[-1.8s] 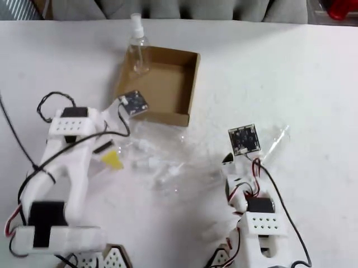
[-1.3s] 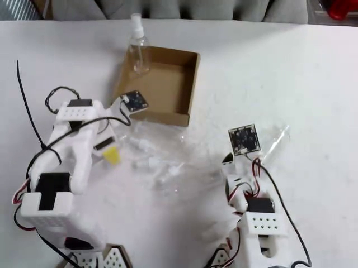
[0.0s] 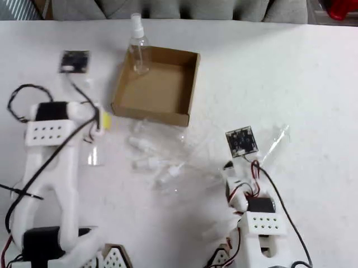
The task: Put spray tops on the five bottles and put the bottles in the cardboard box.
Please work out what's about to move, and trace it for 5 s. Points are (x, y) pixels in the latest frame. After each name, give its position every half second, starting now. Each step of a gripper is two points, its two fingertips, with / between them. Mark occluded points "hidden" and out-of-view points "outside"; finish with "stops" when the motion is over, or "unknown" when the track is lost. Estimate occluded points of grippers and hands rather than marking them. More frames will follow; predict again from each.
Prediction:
clear plastic bottle: (91, 127) (64, 126) (45, 125) (36, 128) (35, 128) (35, 128) (35, 128) (35, 128) (38, 126) (56, 119) (103, 112)
left gripper: (76, 119)/(110, 121) (49, 122)/(82, 117) (29, 124)/(62, 116) (21, 129)/(52, 118) (19, 130)/(50, 119) (19, 130)/(50, 119) (19, 130)/(50, 119) (19, 130)/(50, 119) (21, 126)/(53, 116) (35, 109)/(73, 104) (91, 93)/(128, 98)
right gripper: (230, 161)/(237, 159) (201, 164)/(207, 161) (177, 170)/(181, 162) (160, 178)/(161, 164) (148, 172)/(147, 155) (145, 169)/(145, 153) (147, 169)/(147, 156) (147, 168)/(147, 158) (149, 168)/(148, 159) (185, 126)/(195, 121) (256, 113)/(271, 112)

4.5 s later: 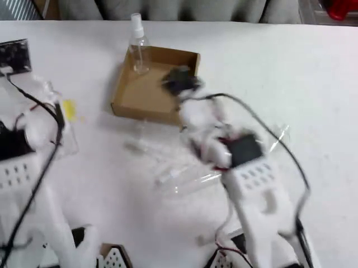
clear plastic bottle: (56, 119) (103, 112) (128, 126) (134, 132) (134, 135) (138, 136) (138, 136) (138, 136) (138, 136) (137, 135) (132, 134)
white spray top: hidden hidden (305, 82) (255, 75) (186, 42) (166, 52) (161, 53) (157, 55) (154, 74) (139, 101) (137, 105)
left gripper: (35, 109)/(73, 104) (91, 93)/(128, 98) (116, 107)/(157, 114) (122, 113)/(160, 121) (120, 116)/(157, 125) (124, 116)/(160, 125) (125, 116)/(160, 125) (125, 116)/(161, 125) (125, 116)/(161, 126) (125, 115)/(160, 125) (121, 114)/(157, 123)
right gripper: (185, 126)/(195, 121) (256, 113)/(271, 112) (293, 74)/(314, 81) (236, 70)/(268, 64) (168, 38)/(202, 32) (148, 49)/(181, 41) (145, 50)/(175, 42) (143, 51)/(169, 44) (142, 71)/(164, 66) (127, 99)/(152, 87) (130, 93)/(166, 73)

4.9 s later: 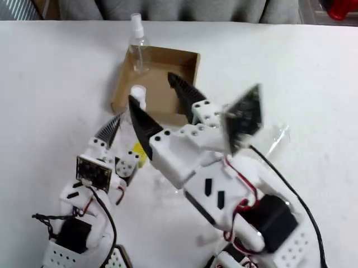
clear plastic bottle: (132, 134) (132, 134) (132, 134) (132, 134) (132, 134) (123, 124) (114, 114) (115, 111) (123, 112) stops
white spray top: (138, 105) (136, 105) (135, 106) (135, 106) (134, 107) (119, 94) (98, 81) (93, 76) (103, 76) (107, 80) (106, 84)
left gripper: (121, 114)/(157, 123) (121, 114)/(156, 123) (121, 113)/(156, 123) (121, 113)/(156, 123) (120, 113)/(156, 122) (107, 107)/(143, 111) (96, 101)/(128, 97) (96, 98)/(125, 92) (105, 99)/(133, 94) stops
right gripper: (130, 95)/(169, 73) (130, 87)/(154, 74) (130, 79)/(140, 75) (131, 80)/(138, 77) (147, 82)/(153, 80) (165, 110)/(171, 108) (150, 154)/(155, 150) (119, 171)/(123, 166) (102, 167)/(111, 156) (115, 148)/(121, 142) (119, 144)/(125, 138)

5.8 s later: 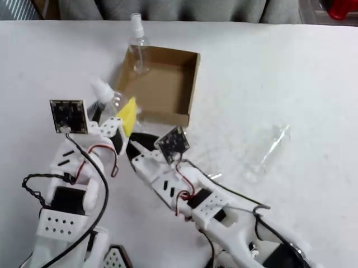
clear plastic bottle: (124, 113) (120, 110) (115, 107) (118, 95) (123, 85) (130, 81) (138, 76) (140, 74) (136, 73) stops
white spray top: (103, 91) (99, 91) (99, 88) (105, 72) (112, 59) (121, 55) (129, 51) (132, 49) (128, 49) stops
left gripper: (103, 100)/(135, 97) (97, 97)/(129, 92) (91, 91)/(127, 87) (96, 82)/(131, 78) (104, 74)/(137, 70) (113, 69)/(144, 66) (122, 64)/(152, 62) (126, 62)/(154, 60) (122, 62)/(149, 59) stops
right gripper: (126, 138)/(131, 133) (138, 138)/(143, 135) (189, 144)/(194, 143) (227, 152)/(232, 150) (246, 157)/(251, 156) (244, 159)/(250, 158) (243, 162)/(248, 160) (242, 163)/(247, 161) (241, 164)/(246, 162) (239, 167)/(245, 165) (238, 167)/(244, 165)

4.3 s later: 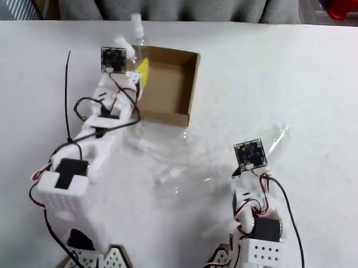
left gripper: (120, 61)/(147, 58) (121, 63)/(148, 60) (120, 63)/(147, 59) (117, 61)/(149, 60) (115, 58)/(152, 58) (114, 57)/(152, 58) (109, 67)/(147, 69) (105, 76)/(143, 79) (102, 94)/(139, 98) (101, 117)/(137, 122) (99, 137)/(133, 144)

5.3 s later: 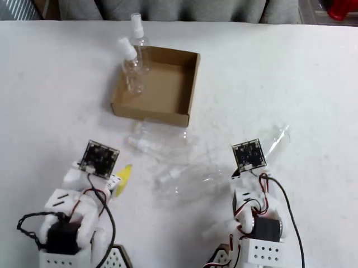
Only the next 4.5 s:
clear plastic bottle: (161, 133) (161, 133) (161, 133) (161, 133) (161, 133) (161, 133) (161, 133) (160, 134) (153, 139) (145, 154)
white spray top: (143, 146) (143, 146) (143, 146) (143, 146) (143, 146) (143, 146) (143, 146) (142, 147) (139, 152) (130, 169)
white spray top: (172, 173) (172, 173) (172, 173) (172, 173) (172, 173) (172, 173) (172, 173) (172, 174) (170, 178) (163, 189)
clear plastic bottle: (195, 181) (195, 181) (195, 181) (195, 181) (195, 181) (195, 181) (195, 181) (195, 181) (196, 183) (199, 190)
left gripper: (102, 156)/(131, 165) (77, 165)/(88, 166) (78, 163)/(88, 165) (78, 160)/(88, 163) stops
right gripper: (238, 167)/(244, 165) (242, 169)/(248, 166) (235, 157)/(241, 156) (227, 146)/(234, 145) (221, 135)/(228, 135) (223, 128)/(229, 129) (221, 125)/(227, 126) (203, 134)/(209, 134) (179, 144)/(185, 142) (164, 156)/(171, 154)

